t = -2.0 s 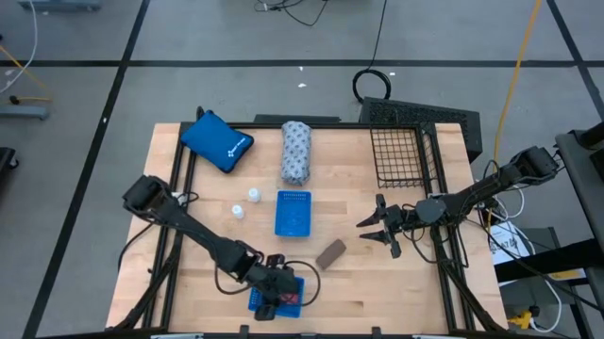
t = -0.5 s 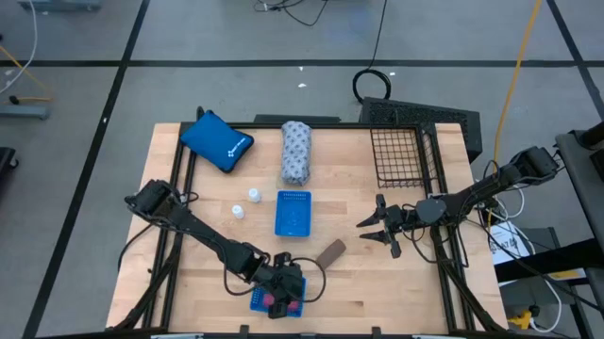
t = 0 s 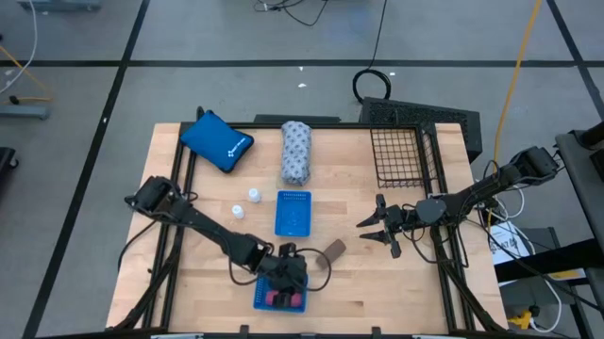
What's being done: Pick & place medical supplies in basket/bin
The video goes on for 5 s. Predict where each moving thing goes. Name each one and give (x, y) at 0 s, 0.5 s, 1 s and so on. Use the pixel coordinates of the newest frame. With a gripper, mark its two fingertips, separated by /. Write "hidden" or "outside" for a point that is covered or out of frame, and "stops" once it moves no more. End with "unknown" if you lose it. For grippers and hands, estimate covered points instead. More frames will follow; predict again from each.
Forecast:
robot's left gripper: (304, 278)/(303, 293) (305, 275)/(303, 290) (287, 261)/(286, 278) (277, 230)/(274, 246) (257, 202)/(255, 218) (257, 199)/(256, 214) (257, 200)/(256, 215) (257, 200)/(256, 215) (257, 200)/(256, 214) (257, 200)/(256, 213) (265, 204)/(264, 217)
robot's right gripper: (359, 235)/(357, 226) (359, 235)/(357, 226) (358, 235)/(356, 227) (355, 232)/(353, 224) (336, 247)/(334, 235) (338, 258)/(334, 244) (332, 257)/(329, 244) (329, 264)/(325, 248) (330, 263)/(327, 250) (329, 261)/(327, 251) (326, 256)/(324, 246)

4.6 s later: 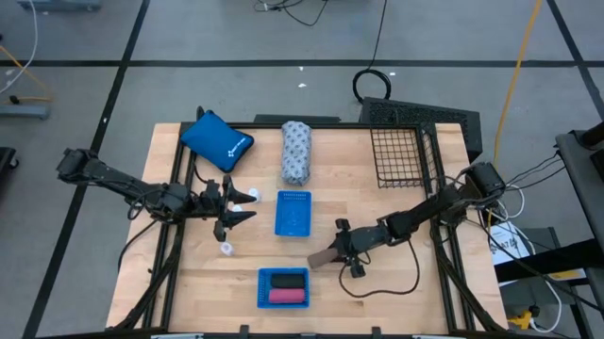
brown bandage roll: (324, 257) (321, 247) (318, 240) (317, 239) (318, 238) (316, 240) (312, 245) (308, 250) (300, 262) (293, 275) (285, 288)
robot's left gripper: (257, 200)/(256, 213) (269, 206)/(268, 219) (296, 219)/(297, 235) (317, 227)/(318, 249) (322, 233)/(322, 251) (319, 226)/(321, 244) (321, 231)/(321, 239) (310, 246)/(309, 254) (290, 286)/(288, 294) (291, 285)/(289, 293) (293, 288)/(292, 297)
robot's right gripper: (329, 260)/(326, 250) (324, 252)/(323, 242) (320, 243)/(320, 233) (320, 242)/(319, 233) (320, 242)/(320, 233) (320, 241)/(319, 232) (320, 242)/(319, 231) (337, 235)/(337, 224) (345, 232)/(344, 221) stops

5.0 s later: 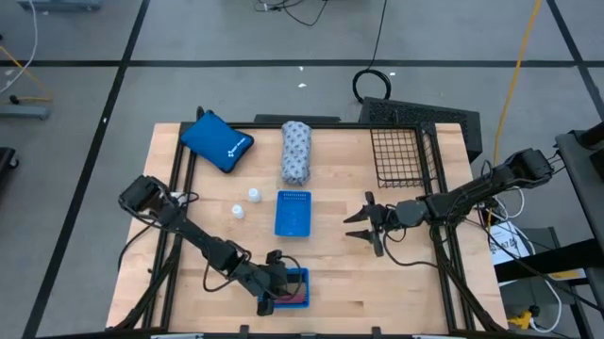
robot's left gripper: (293, 288)/(292, 297) (295, 290)/(294, 299) (296, 289)/(295, 297) (297, 282)/(294, 301) (296, 264)/(293, 284) (304, 232)/(302, 252) (302, 206)/(303, 223) (268, 172)/(277, 182) (274, 161)/(280, 164) (276, 159)/(288, 158) (286, 156)/(298, 155)

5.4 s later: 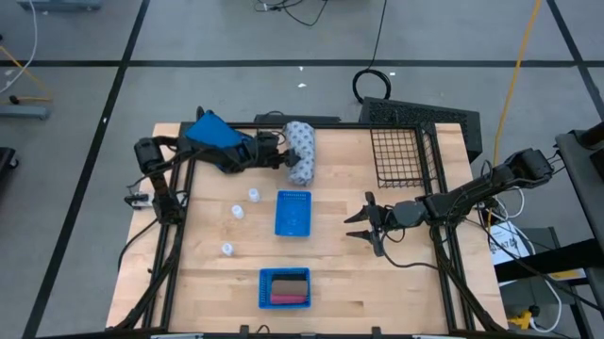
patterned folded gown: (300, 153) (304, 154) (306, 149) (308, 144) (309, 149) (308, 168) (306, 186) (306, 191) (307, 188) (308, 191) (310, 195)
robot's left gripper: (289, 159)/(302, 159) (293, 168)/(304, 168) (301, 167)/(303, 167) (304, 159)/(305, 159) (303, 156)/(304, 158) (299, 187)/(298, 190) (298, 195)/(297, 198) (299, 196)/(298, 199) (301, 189)/(300, 192) (304, 199)/(303, 202) (304, 200)/(303, 208)
robot's right gripper: (346, 232)/(345, 222) (345, 232)/(344, 222) (345, 232)/(344, 222) (345, 232)/(345, 222) (344, 231)/(344, 221) (337, 214)/(336, 200) (323, 212)/(318, 190) (321, 222)/(311, 199) (314, 210)/(310, 188) (311, 205)/(309, 185) (311, 202)/(310, 197)

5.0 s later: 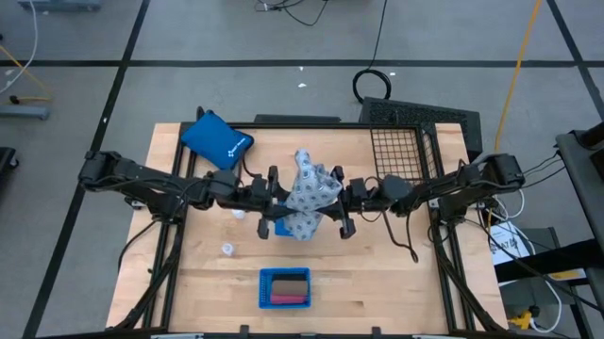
patterned folded gown: (310, 195) (319, 196) (329, 197) (342, 189) (361, 168) (375, 137) (388, 119) (396, 135) (402, 148) (395, 152) (397, 150)
robot's left gripper: (304, 200)/(303, 208) (275, 187)/(273, 200) (245, 178)/(244, 191) (239, 173)/(240, 184) stops
robot's right gripper: (311, 202)/(310, 197) (324, 203)/(324, 197) (337, 204)/(336, 198) (344, 201)/(343, 195) (369, 175)/(370, 170) (374, 150)/(377, 145) (394, 113)/(398, 110) (392, 135)/(395, 133) (400, 150)/(404, 149) (389, 151)/(392, 151) (392, 149)/(402, 147)

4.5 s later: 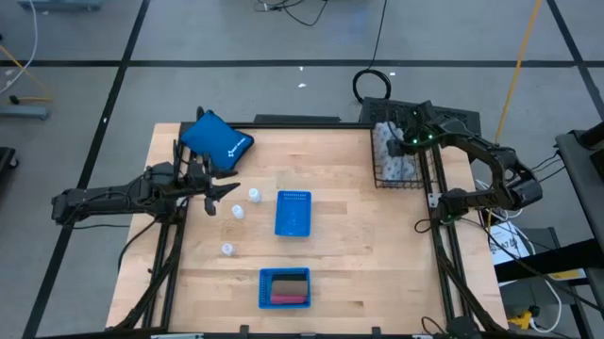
robot's right gripper: (389, 151)/(392, 151) (392, 149)/(402, 147) (392, 144)/(403, 142) (396, 137)/(406, 133) (400, 136)/(407, 133) (407, 131)/(409, 129) (393, 121)/(393, 121) (373, 149)/(378, 141) (381, 144)/(396, 129) (382, 160)/(399, 148) (387, 159)/(401, 150)

